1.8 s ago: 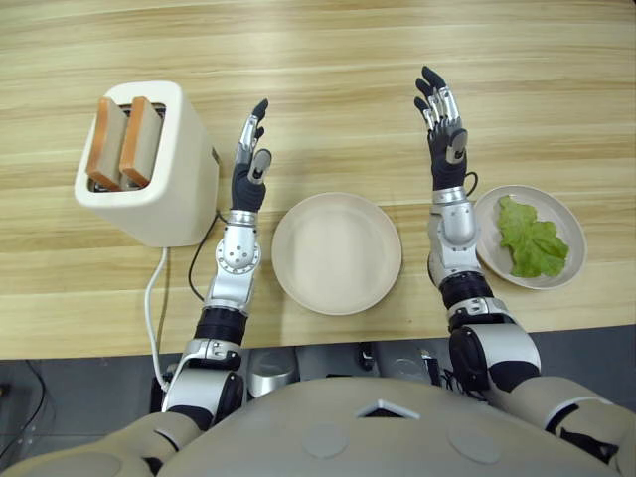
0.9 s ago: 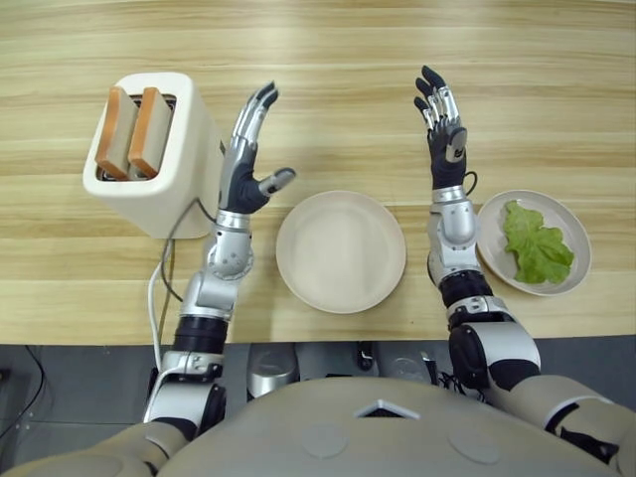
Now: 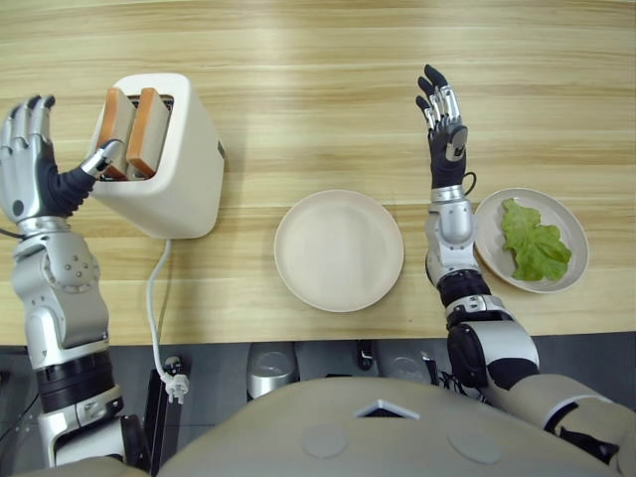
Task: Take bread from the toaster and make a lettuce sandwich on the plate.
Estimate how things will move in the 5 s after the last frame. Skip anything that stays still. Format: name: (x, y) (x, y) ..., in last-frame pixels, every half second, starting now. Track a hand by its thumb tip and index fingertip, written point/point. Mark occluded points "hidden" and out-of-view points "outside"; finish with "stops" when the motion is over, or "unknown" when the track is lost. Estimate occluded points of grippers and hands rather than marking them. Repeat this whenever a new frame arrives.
bread slice: (120, 139) (120, 139) (116, 134) (85, 98) (54, 58) (253, 72) (362, 216) (359, 241) (358, 256) stops
round beige plate: (339, 250) (339, 250) (339, 250) (339, 250) (339, 250) (342, 250) (343, 250) (347, 254) stops
left robot hand: (120, 143)/(52, 97) (131, 150)/(77, 121) (111, 153)/(93, 141) (63, 107)/(47, 99) (10, 41)/(2, 40) (211, 40)/(204, 20) (342, 187)/(338, 175) (342, 209)/(335, 189) (327, 207)/(311, 172) (300, 181)/(276, 133) (296, 176)/(273, 132)
right robot hand: (461, 128)/(427, 66) (461, 132)/(428, 70) (462, 134)/(429, 71) (459, 136)/(428, 70) (454, 138)/(424, 73) (479, 115)/(455, 49) (575, 103)/(564, 32) (571, 114)/(564, 45) (569, 125)/(567, 57) (544, 175)/(557, 111) (508, 246)/(539, 191)

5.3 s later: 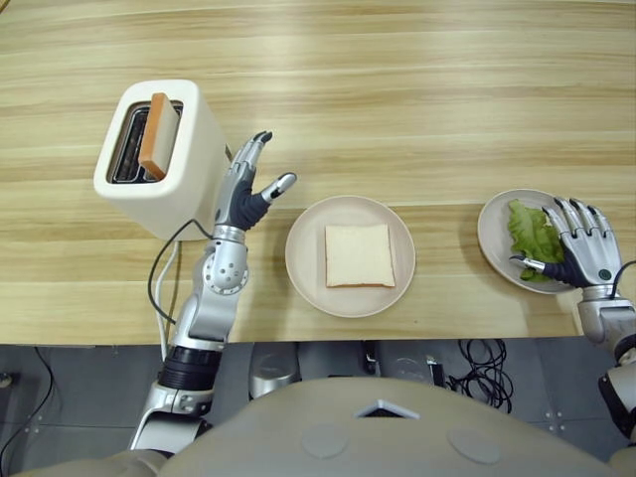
green lettuce leaf: (541, 242) (556, 225) (551, 222) (521, 143) (434, 181) (347, 219) (341, 247) (342, 242) (340, 241) stops
glossy shallow beige dish: (536, 242) (555, 232) stops
left robot hand: (295, 177)/(271, 134) (296, 179)/(272, 137) (297, 181)/(275, 139) (299, 179)/(277, 139) (286, 167)/(262, 127) (272, 155)/(246, 114) (274, 158)/(248, 117) (274, 158)/(249, 118) (272, 156)/(246, 116) (270, 155)/(243, 114) (268, 154)/(242, 113)
right robot hand: (511, 258)/(544, 208) (550, 235)/(559, 228) (544, 230)/(555, 224) (530, 152)/(532, 142) (441, 184)/(442, 175) (353, 216)/(352, 208) (355, 261)/(345, 252) (363, 285)/(341, 243) (362, 275)/(340, 227) (362, 264)/(339, 211) (363, 255)/(342, 205)

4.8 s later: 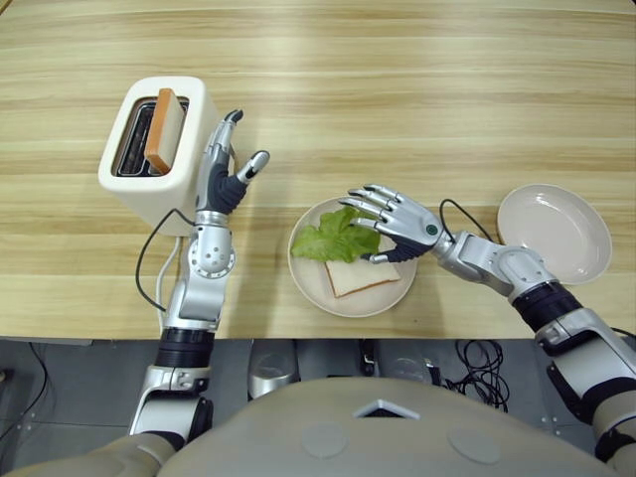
bread slice: (166, 135) (166, 135) (166, 135) (166, 135) (166, 135) (166, 135) (166, 135) (166, 135) (166, 135) (165, 135) (156, 122)
green lettuce leaf: (337, 237) (337, 237) (337, 237) (337, 237) (341, 250) (342, 258) stops
left robot hand: (268, 154)/(241, 112) (268, 155)/(242, 115) (268, 156)/(243, 117) (267, 157)/(243, 119) (268, 155)/(243, 116) (268, 153)/(244, 115) (242, 146)/(205, 102) (199, 135)/(140, 81) (169, 131)/(98, 73) (183, 150)/(139, 115) (158, 135)/(133, 115)
right robot hand: (362, 257)/(339, 201) (364, 252)/(346, 211) (367, 247)/(353, 221) (369, 243)/(359, 231) (376, 264)/(364, 250) (378, 295)/(354, 254) (375, 292)/(347, 228) (375, 268)/(350, 194) (374, 248)/(353, 167) stops

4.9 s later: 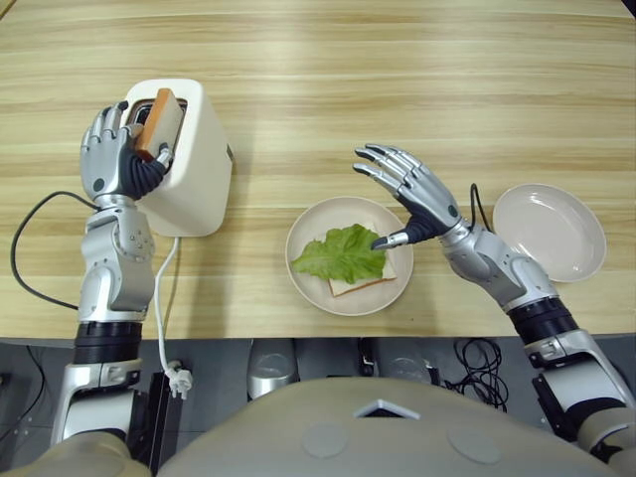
bread slice: (360, 259) (360, 259) (360, 259) (360, 259) (360, 259) (360, 259) (355, 261) (342, 268) (333, 278) (336, 271) (347, 251)
bread slice: (162, 132) (131, 80) (238, 120) (336, 187) (351, 229) (352, 249) (347, 245) (339, 253) (333, 263) (334, 257) (348, 230)
green lettuce leaf: (344, 255) (344, 255) (344, 255) (344, 255) (344, 255) (344, 256) (339, 260) (329, 268) (325, 278) (327, 270) (339, 246)
round beige plate: (352, 256) (352, 256) (352, 256) (352, 256) (352, 256) (351, 257) (346, 258) (336, 263) (329, 272) (331, 268) (341, 252)
left robot hand: (166, 148)/(142, 128) (128, 83)/(96, 60) (224, 114)/(200, 93) (311, 173)/(297, 162) (328, 211)/(316, 200) (335, 230)/(323, 216) (331, 227)/(317, 212) (327, 221)/(309, 220) (304, 186)/(280, 181) (283, 158)/(254, 116) (280, 157)/(275, 136)
right robot hand: (373, 245)/(354, 166) (373, 240)/(357, 159) (430, 216)/(406, 115) (451, 227)/(407, 130) (419, 271)/(369, 186) (397, 304)/(349, 225) (390, 318)/(344, 250) (384, 327)/(339, 268) (385, 335)/(339, 280) (379, 325)/(340, 270) (389, 248)/(380, 200)

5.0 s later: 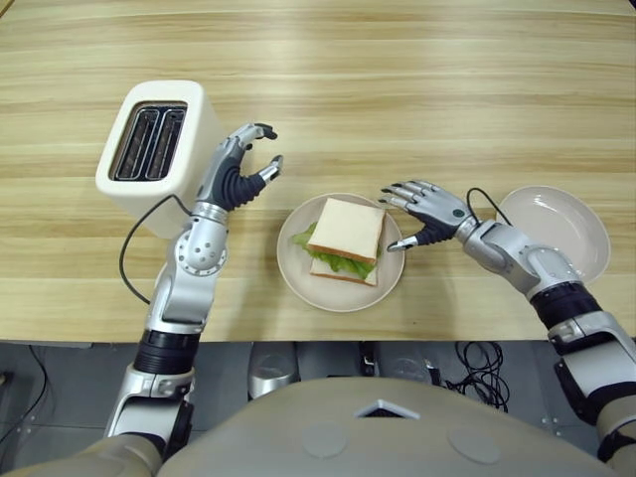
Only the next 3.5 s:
bread slice: (347, 251) (347, 251) (348, 248) (353, 232) (358, 217) (356, 197) (353, 177) (352, 161)
bread slice: (348, 230) (348, 230) (349, 227) (353, 212) (358, 198) (357, 177) (357, 157) (357, 140)
green lettuce leaf: (339, 246) (339, 246) (340, 243) (346, 227) (352, 212) (350, 191) (349, 170) (348, 154)
round beige plate: (341, 252) (342, 252) (344, 249) (349, 231) (354, 214) (352, 192) (351, 170) (350, 153)
left robot hand: (280, 157)/(275, 136) (279, 229)/(281, 213) (282, 285)/(289, 274) (299, 281)/(306, 270) (317, 277)/(322, 266) (308, 236)/(311, 213) (300, 196)/(300, 161) (293, 163)/(291, 118)
right robot hand: (389, 248)/(380, 200) (417, 269)/(406, 244) (436, 286)/(423, 279) (415, 286)/(403, 277) (395, 285)/(384, 274) (411, 237)/(390, 206) (427, 189)/(396, 138) (440, 150)/(400, 83)

